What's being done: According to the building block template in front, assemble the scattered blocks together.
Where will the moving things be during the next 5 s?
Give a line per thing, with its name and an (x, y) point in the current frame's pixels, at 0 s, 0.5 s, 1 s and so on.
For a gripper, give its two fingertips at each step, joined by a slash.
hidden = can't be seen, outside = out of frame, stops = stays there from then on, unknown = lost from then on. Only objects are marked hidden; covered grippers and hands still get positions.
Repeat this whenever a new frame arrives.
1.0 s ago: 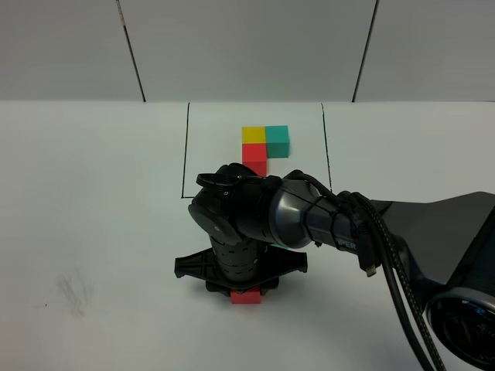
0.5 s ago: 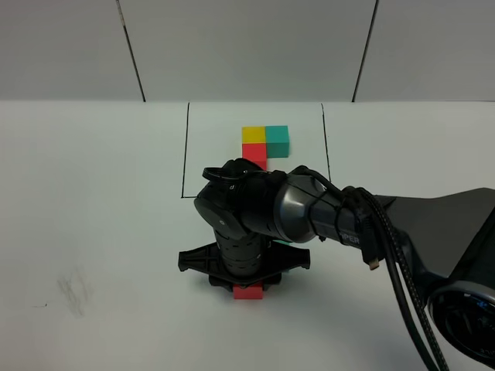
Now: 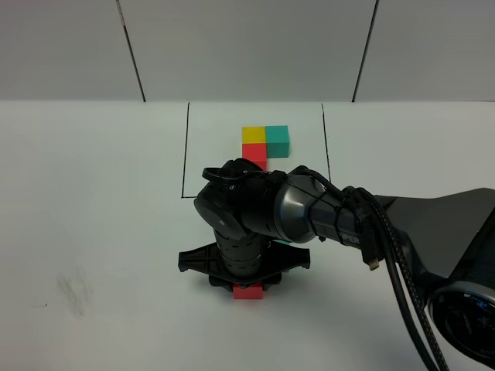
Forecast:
black robot gripper: (231, 283)/(265, 281) (231, 283)/(264, 282) (230, 284)/(264, 283) (230, 281)/(268, 279) (232, 264)/(289, 261) (234, 247)/(311, 242) (300, 183)/(382, 179) (448, 117)/(493, 114) outside outside outside

